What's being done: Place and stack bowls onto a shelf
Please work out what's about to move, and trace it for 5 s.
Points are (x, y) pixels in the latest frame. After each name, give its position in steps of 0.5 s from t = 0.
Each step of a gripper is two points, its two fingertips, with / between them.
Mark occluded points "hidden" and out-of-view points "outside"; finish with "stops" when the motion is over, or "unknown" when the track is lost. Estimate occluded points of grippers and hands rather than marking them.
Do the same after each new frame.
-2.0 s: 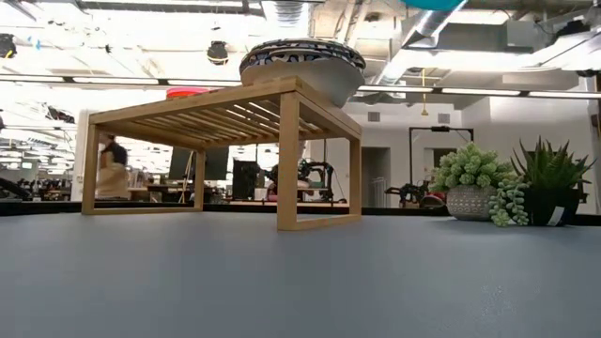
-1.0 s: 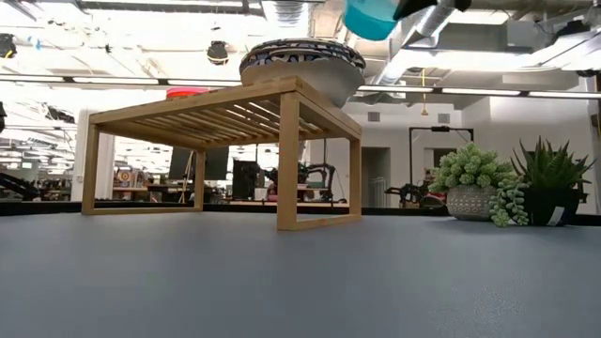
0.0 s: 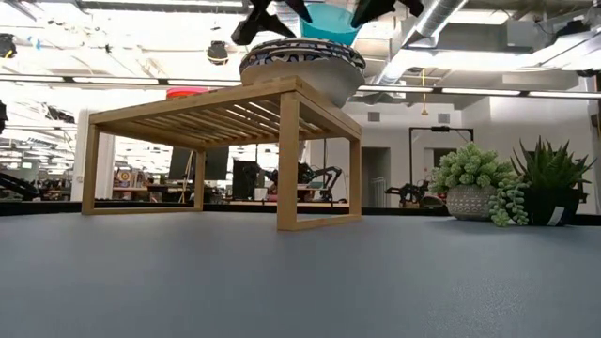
translucent teal bowl: (330, 26) (326, 26) (321, 23) (274, 29) (226, 36) (204, 53) (199, 76) (194, 89) (191, 94) stops
robot's left gripper: (307, 24)/(297, 39) (298, 32)/(296, 35) (295, 35)/(295, 35) (280, 25)/(280, 25) (218, 25)/(218, 25) (190, 53)/(190, 53) (193, 74)/(193, 74) (191, 81)/(191, 81) (193, 81)/(190, 80) (208, 39)/(208, 33) outside
robot's right gripper: (357, 23)/(358, 23) (356, 20)/(356, 20) (348, 12)/(354, 16) outside outside outside outside outside outside outside outside

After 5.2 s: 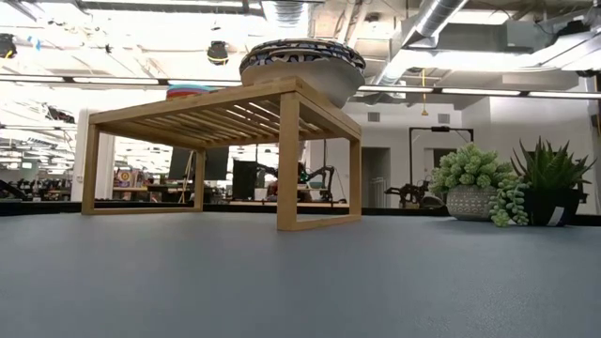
robot's left gripper: outside outside (152, 37)/(145, 20) (152, 35)/(139, 16) (154, 66)/(143, 49) (151, 78)/(140, 62) (149, 79)/(137, 62) (148, 88)/(135, 75) stops
robot's right gripper: outside outside/(485, 10) (490, 32)/(486, 57) (483, 55)/(479, 80) (482, 81)/(477, 100) (496, 77)/(481, 96) (500, 89)/(484, 106) stops

